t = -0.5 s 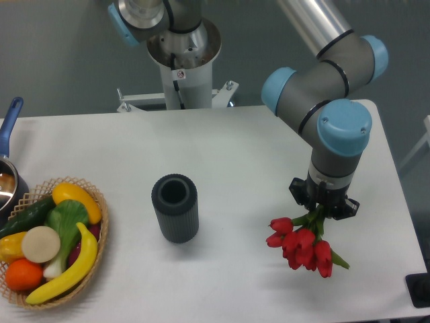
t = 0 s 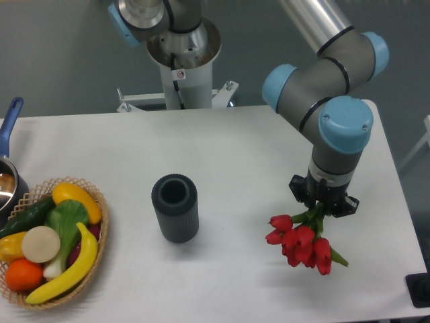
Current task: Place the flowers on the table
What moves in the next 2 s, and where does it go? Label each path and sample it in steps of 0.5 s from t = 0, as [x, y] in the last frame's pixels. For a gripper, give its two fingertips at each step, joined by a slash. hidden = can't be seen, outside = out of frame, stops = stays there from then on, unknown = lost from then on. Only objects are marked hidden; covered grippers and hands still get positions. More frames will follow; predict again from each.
red tulip bouquet: [304, 240] [294, 244] [282, 248] [277, 250] [276, 250]
gripper: [318, 214]/[318, 214] [308, 218]/[308, 218] [299, 224]/[295, 222] [296, 229]/[287, 224] [310, 233]/[277, 216]

